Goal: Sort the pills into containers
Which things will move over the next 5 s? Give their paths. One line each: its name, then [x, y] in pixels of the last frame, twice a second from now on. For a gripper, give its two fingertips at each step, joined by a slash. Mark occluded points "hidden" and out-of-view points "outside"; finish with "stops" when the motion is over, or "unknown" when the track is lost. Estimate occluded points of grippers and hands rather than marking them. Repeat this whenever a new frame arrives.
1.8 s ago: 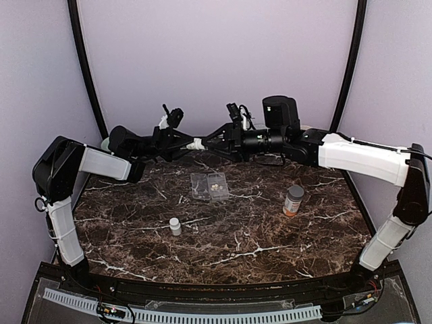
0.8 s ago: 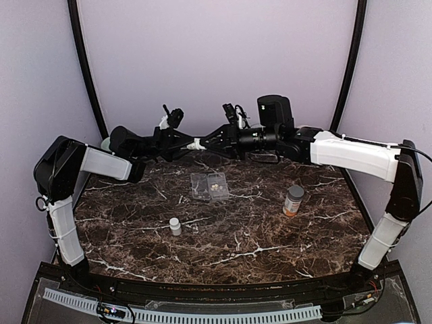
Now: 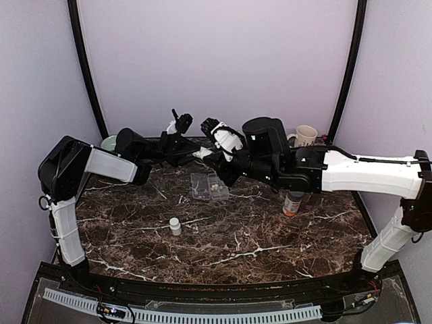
small white pill bottle: [200, 153] [199, 149] [198, 146] [197, 145] [197, 145] [197, 143] [197, 142] [197, 142] [198, 144] stops
white bottle cap: [207, 155] [207, 151] [207, 147] [206, 146] [206, 146] [206, 145] [205, 142] hidden hidden [227, 221] [232, 269]
robot's left gripper: [202, 153]/[198, 148] [199, 147]/[195, 142] stops
robot's right gripper: [207, 158]/[212, 152] [213, 161]/[225, 147] [221, 139]/[234, 135] [211, 136]/[218, 144] [206, 142]/[211, 151] [204, 143]/[208, 150] [203, 140]/[206, 143] [201, 150]/[206, 146] [211, 158]/[220, 149] [211, 150]/[226, 140] [219, 163]/[234, 156]

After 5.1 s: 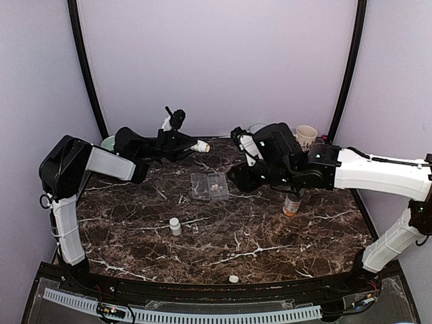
small white pill bottle: [200, 146] [200, 159] [200, 164] stops
white bottle cap: [234, 279] [229, 273] [231, 269] hidden hidden hidden hidden hidden hidden hidden hidden
robot's left gripper: [200, 146]/[196, 142] [199, 159]/[197, 155] [200, 164]/[197, 160] [199, 163]/[197, 160] stops
robot's right gripper: [227, 175]/[241, 167] [239, 240]/[250, 227] [236, 274]/[244, 260] [230, 272]/[239, 258] [229, 274]/[237, 260] [228, 272]/[237, 259] [229, 274]/[236, 263] [228, 271]/[232, 265] [233, 256]/[237, 251] [236, 201]/[241, 197] [262, 176]/[267, 174]

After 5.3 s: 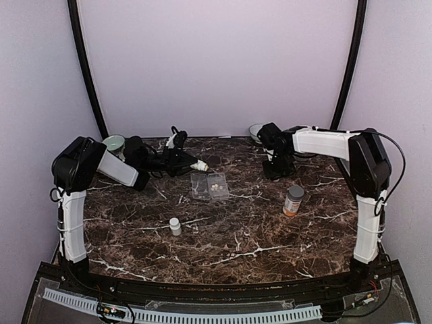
small white pill bottle: [199, 165] [202, 172] [206, 178] [209, 183] [209, 184] stops
robot's left gripper: [198, 165]/[196, 162] [203, 170]/[201, 166] [204, 176]/[203, 172] [207, 185]/[207, 181] stops
robot's right gripper: [273, 178]/[278, 176] [277, 183]/[282, 181] [276, 184]/[284, 182] [274, 179]/[283, 177] [273, 176]/[283, 174] [271, 171]/[281, 169] [237, 157]/[246, 156] [227, 174]/[235, 172] [223, 178]/[231, 176] [223, 184]/[231, 182] [224, 185]/[231, 183]

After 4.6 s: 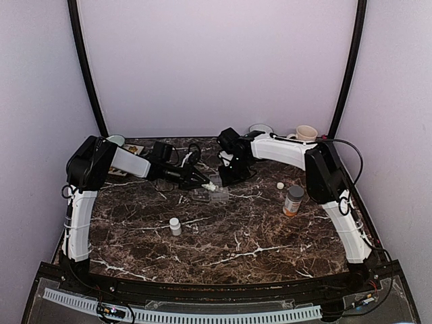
small white pill bottle: [209, 186] [210, 188] [210, 190] [211, 185] [212, 181] [208, 177] [206, 170] [205, 166] [204, 162] [203, 157] [203, 157]
robot's left gripper: [207, 185]/[208, 182] [207, 185]/[209, 183] [207, 188]/[209, 186] [209, 184]/[211, 182] [209, 180]/[210, 177] [207, 177]/[206, 173] [205, 168]/[203, 164] [204, 167]/[202, 163] [203, 161]/[201, 156] stops
robot's right gripper: [224, 186]/[231, 184] [224, 185]/[231, 184] [225, 186]/[229, 185] [225, 186]/[229, 185] [224, 186]/[230, 185] [224, 186]/[231, 185] [223, 186]/[232, 184] [222, 180]/[231, 178] [224, 170]/[233, 169] [259, 158]/[270, 156] [277, 175]/[288, 172]

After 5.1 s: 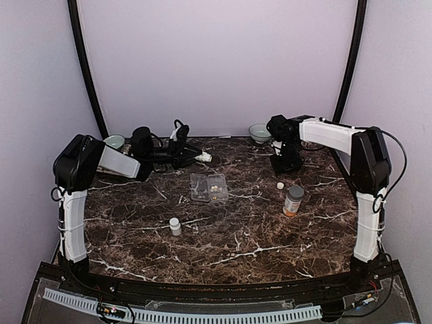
small white pill bottle: [203, 157] [203, 157] [203, 158] [202, 158] [202, 157] [202, 156] [201, 155] [201, 155] [201, 155] [201, 151] [201, 147]
white bottle cap: [280, 186] [280, 186] [280, 186] [280, 185] [277, 181] [266, 178] [255, 184] [250, 190] stops
robot's left gripper: [202, 157]/[201, 153] [202, 158]/[201, 153] [202, 158]/[201, 154] [201, 158]/[200, 154] [200, 158]/[199, 153] [200, 156]/[199, 152] [200, 155]/[199, 151] [200, 156]/[199, 151] [200, 155]/[198, 151] [199, 151]/[198, 146] [199, 147]/[198, 143]
robot's right gripper: [278, 176]/[289, 173] [277, 179]/[288, 177] [277, 185]/[288, 183] [275, 186]/[284, 184] [276, 185]/[281, 184] [264, 172]/[269, 171] [252, 184]/[257, 183] [243, 191]/[253, 189] [242, 183]/[253, 181] [233, 152]/[244, 151] [215, 144]/[225, 146]

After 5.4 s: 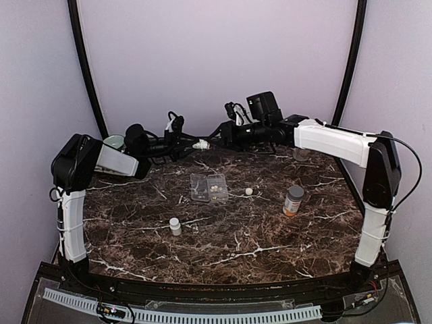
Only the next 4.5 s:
small white pill bottle: [201, 144] [201, 144] [200, 144] [199, 143] [199, 142] [199, 141] [197, 142] [196, 144] [203, 146] [233, 169]
robot's right gripper: [208, 141]/[216, 144] [205, 141]/[214, 145] [201, 143]/[209, 147] [201, 141]/[206, 143] [201, 140]/[205, 142] [199, 141]/[205, 144] [200, 141]/[204, 143] [200, 143]/[203, 145] [202, 145]/[206, 147] [226, 157]/[231, 157]

